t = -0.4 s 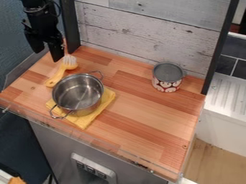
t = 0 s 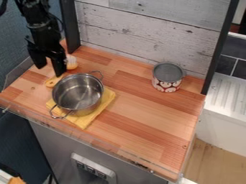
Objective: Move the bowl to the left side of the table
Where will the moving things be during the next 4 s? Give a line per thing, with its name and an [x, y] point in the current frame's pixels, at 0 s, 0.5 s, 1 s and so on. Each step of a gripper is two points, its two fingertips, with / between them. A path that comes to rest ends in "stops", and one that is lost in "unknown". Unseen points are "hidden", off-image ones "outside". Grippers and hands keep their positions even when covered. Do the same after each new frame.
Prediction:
silver metal pot: [78, 95] [78, 95] [78, 95] [78, 95] [78, 95] [76, 95] [103, 96] [121, 116] [123, 118]
black robot gripper: [41, 67]/[59, 75] [55, 79]/[73, 89] [69, 91]/[86, 103] [83, 104]/[100, 117] [87, 107]/[95, 116] [88, 106]/[91, 110] [115, 109]/[117, 111] [131, 132]/[134, 134] [132, 135]/[135, 138]

